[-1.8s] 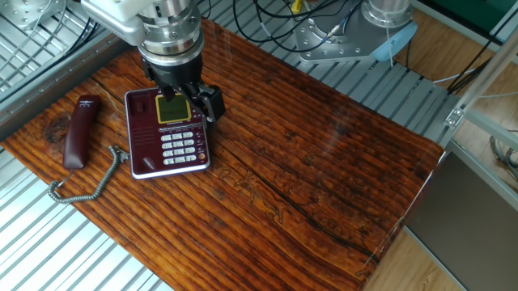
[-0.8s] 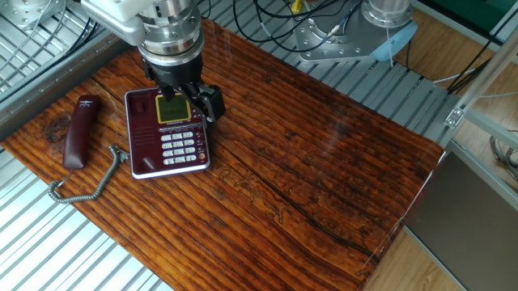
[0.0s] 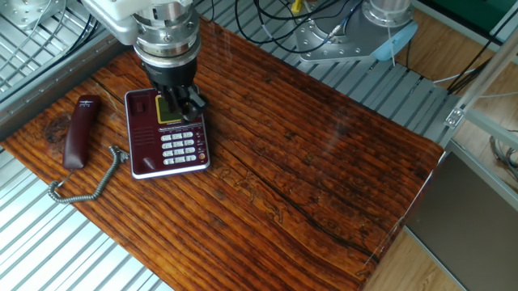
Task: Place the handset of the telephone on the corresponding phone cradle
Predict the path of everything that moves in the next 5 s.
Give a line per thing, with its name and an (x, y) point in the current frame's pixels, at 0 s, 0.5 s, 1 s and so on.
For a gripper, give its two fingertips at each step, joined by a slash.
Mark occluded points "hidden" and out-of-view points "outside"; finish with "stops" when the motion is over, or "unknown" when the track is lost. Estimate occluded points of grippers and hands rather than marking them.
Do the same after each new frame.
gripper: (177, 113)/(177, 112) (175, 115)/(175, 115) (177, 120)/(177, 120) (178, 124)/(178, 124) (182, 117)/(181, 117) (191, 122)/(191, 121) (187, 121)/(186, 121) (150, 114)/(150, 114) (115, 115)/(114, 115) (99, 113)/(99, 113) (97, 115)/(83, 113)

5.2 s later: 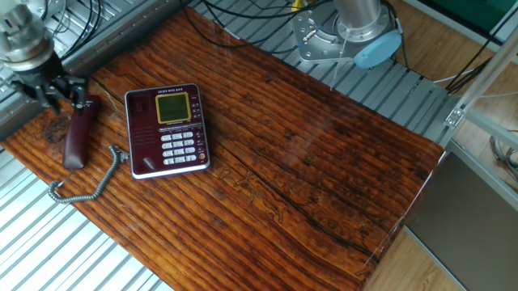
gripper: (85, 111)/(55, 110) (82, 119)/(49, 120) (94, 118)/(65, 120) (89, 115)/(58, 117) (92, 115)/(62, 117) (96, 115)/(67, 117) (98, 115)/(69, 116) (97, 115)/(67, 117) (98, 118)/(68, 120) stops

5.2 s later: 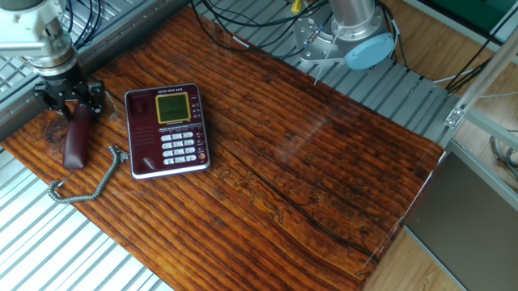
maroon telephone handset: (80, 132) (81, 132) (79, 128) (76, 123) (81, 120) (97, 124) (110, 128) (126, 132) (139, 134) (143, 134) (144, 135)
gripper: (97, 119)/(73, 120) (97, 119)/(76, 120) (94, 118)/(82, 118) (88, 110)/(76, 110) (91, 104)/(77, 105) (104, 103)/(92, 104) (119, 109)/(107, 109) (136, 111)/(127, 112) (139, 110)/(129, 112) (145, 113)/(135, 115) (144, 112)/(134, 115)

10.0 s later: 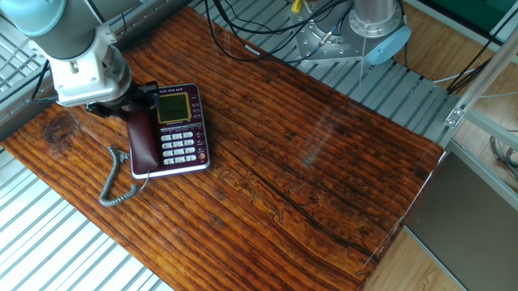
gripper: (144, 113)/(130, 116) (145, 112)/(127, 117) (146, 112)/(127, 117) (147, 112)/(128, 117) (147, 113)/(127, 117) (148, 112)/(124, 117) (148, 112)/(123, 117) (149, 111)/(123, 117) (149, 109)/(120, 116) (144, 107)/(115, 114) (124, 124)/(123, 124)

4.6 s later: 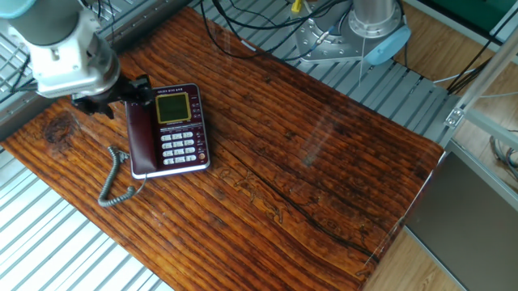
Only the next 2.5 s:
gripper: (141, 108)/(115, 114) (123, 125)/(123, 125) (105, 149)/(104, 148) (87, 156)/(87, 155) (94, 154)/(94, 153) (122, 144)/(122, 144)

